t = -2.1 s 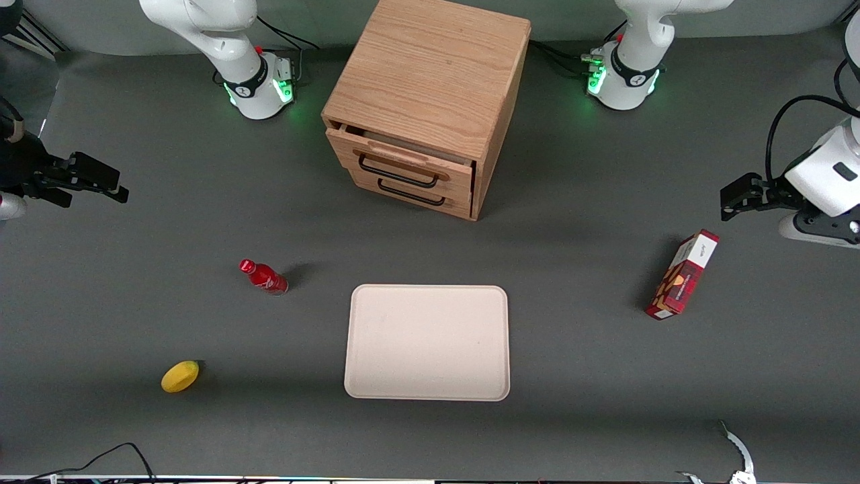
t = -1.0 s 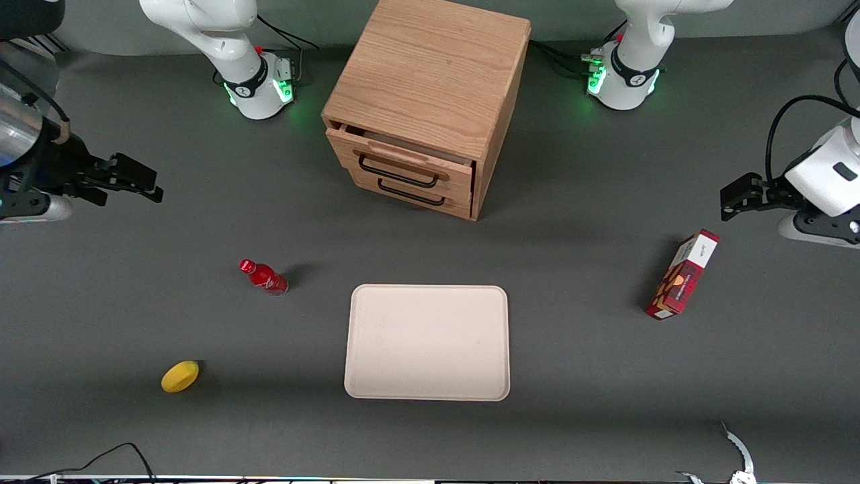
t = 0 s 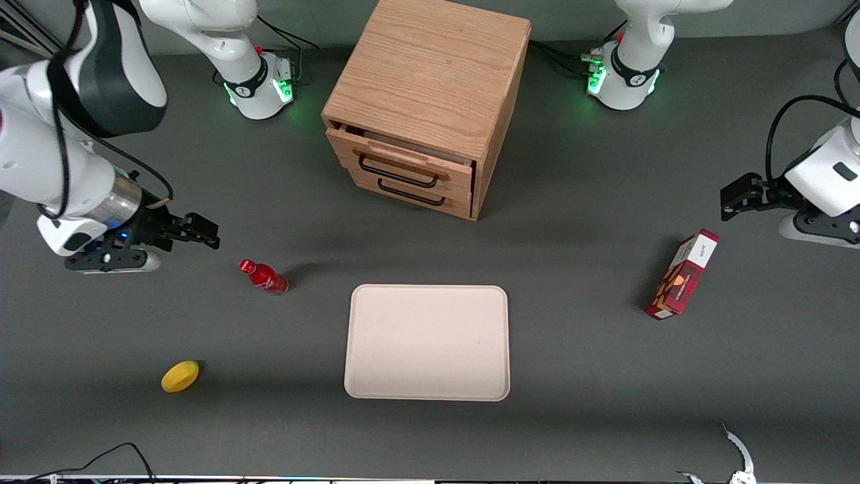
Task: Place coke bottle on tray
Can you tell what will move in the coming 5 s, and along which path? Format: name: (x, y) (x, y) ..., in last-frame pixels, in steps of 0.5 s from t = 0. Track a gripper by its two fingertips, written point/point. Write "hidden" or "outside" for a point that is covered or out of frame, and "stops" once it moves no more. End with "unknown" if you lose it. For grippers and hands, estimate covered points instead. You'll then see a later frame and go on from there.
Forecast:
red coke bottle: (266, 278) (266, 278) (266, 278) (266, 278) (266, 278) (266, 278) (266, 278) (261, 276) (240, 265) (222, 259) (236, 262)
gripper: (173, 247)/(217, 245) (196, 256)/(237, 254) (214, 257)/(254, 254) (224, 267)/(263, 262) (228, 273)/(265, 268) (231, 276)/(265, 271) (244, 276)/(256, 275) (243, 276)/(256, 274) (211, 263)/(226, 262) (180, 249)/(196, 248) (190, 255)/(206, 254)

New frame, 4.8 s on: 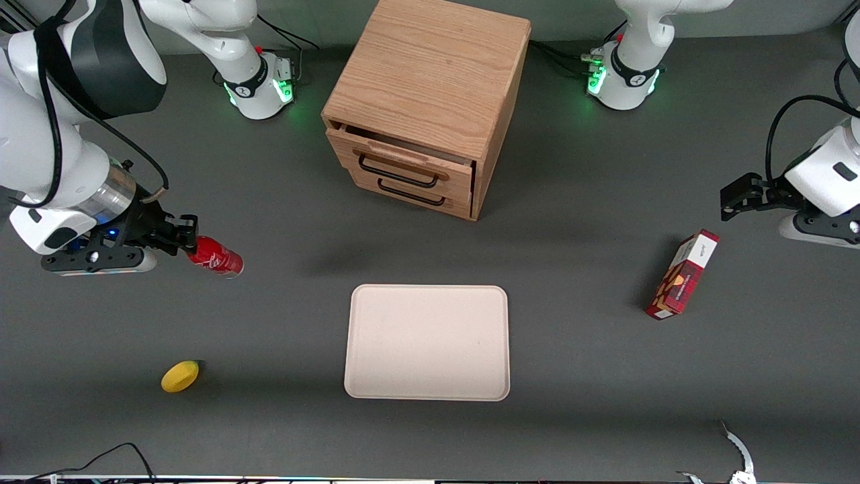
red coke bottle: (212, 255) (270, 271) (317, 314) (337, 336) (355, 356) (359, 367) stops
gripper: (178, 251)/(194, 250) (238, 269)/(255, 266) (295, 312)/(310, 310) (315, 349)/(330, 348) (337, 353)/(351, 352) (338, 361)/(352, 361) (341, 365)/(354, 365) (332, 366)/(364, 366) (325, 365)/(368, 366) (311, 365)/(356, 366) (238, 318)/(284, 322)

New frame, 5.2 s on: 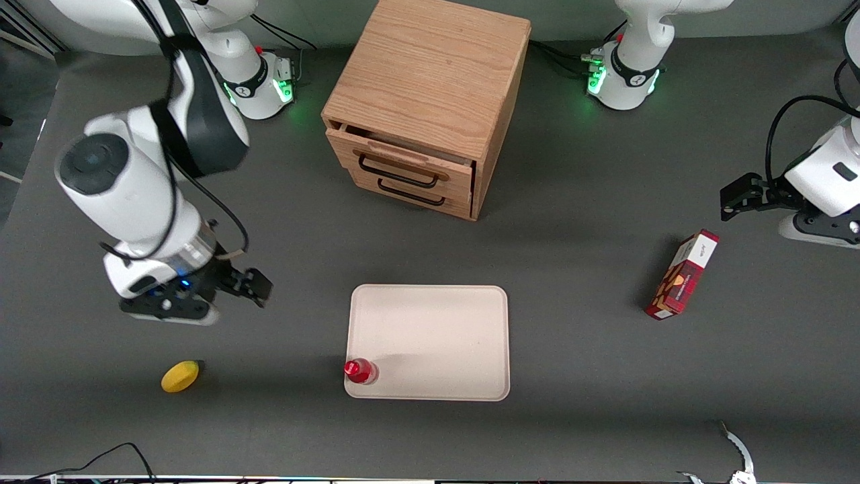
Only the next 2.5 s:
gripper: (213, 297)/(261, 301) (140, 246)/(192, 248) (90, 222)/(143, 221) (62, 210)/(116, 208) (42, 198)/(100, 195) (44, 195)/(102, 192)

